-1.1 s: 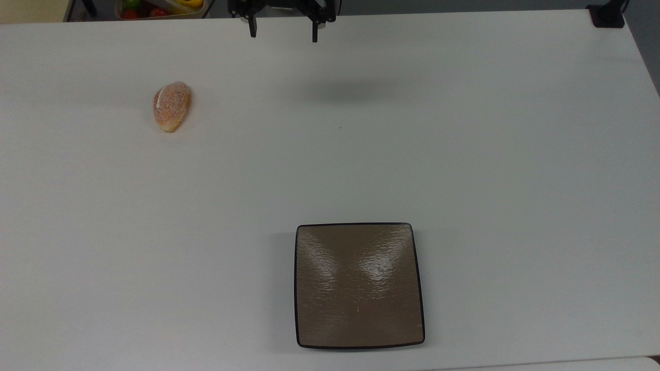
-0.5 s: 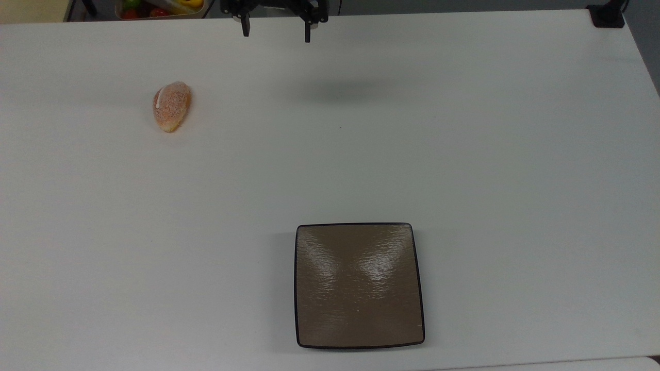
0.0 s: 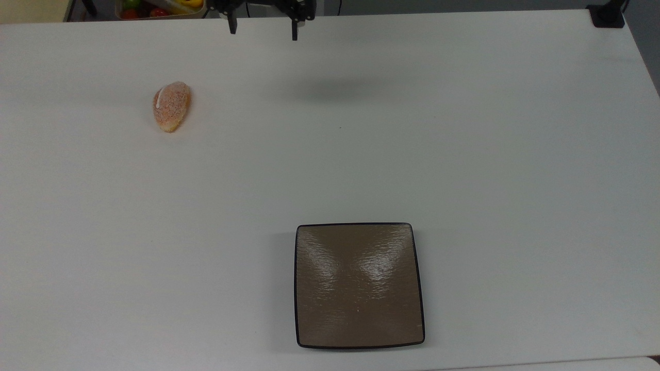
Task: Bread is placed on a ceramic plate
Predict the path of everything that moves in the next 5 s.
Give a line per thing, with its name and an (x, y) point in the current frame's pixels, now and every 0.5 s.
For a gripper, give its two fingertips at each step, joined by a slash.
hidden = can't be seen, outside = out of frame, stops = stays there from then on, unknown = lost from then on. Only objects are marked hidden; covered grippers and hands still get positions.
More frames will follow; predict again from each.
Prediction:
bread roll: (172, 106) (172, 106) (172, 106) (172, 106) (172, 106) (172, 107) (171, 108) (154, 120) (186, 160) (254, 228) (320, 258)
gripper: (237, 31)/(293, 36) (173, 19)/(229, 26) (128, 20)/(179, 31) (136, 65)/(180, 74) (144, 87)/(186, 95) (151, 94)/(191, 101) (162, 99)/(179, 102) (145, 109)/(162, 112) (174, 149)/(194, 152) (246, 223)/(266, 226) (314, 251)/(333, 255)

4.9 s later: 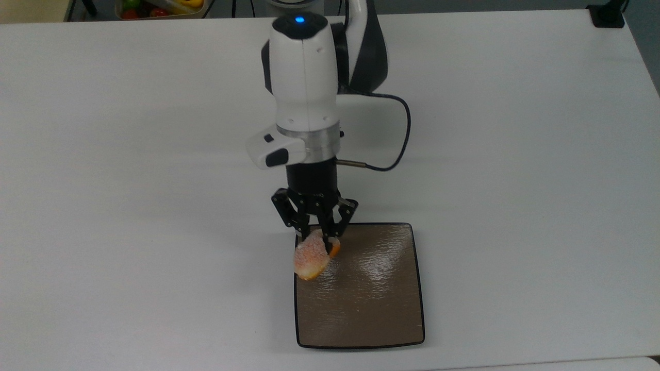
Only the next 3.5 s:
bread roll: (316, 254) (339, 276) (357, 290) (362, 296) stops
gripper: (308, 246)/(327, 250) (324, 260)/(364, 267) (317, 258)/(366, 267) (283, 225)/(333, 239) (257, 164)/(309, 177) (232, 70)/(287, 77) (223, 30)/(278, 37) (231, 39)/(285, 43)

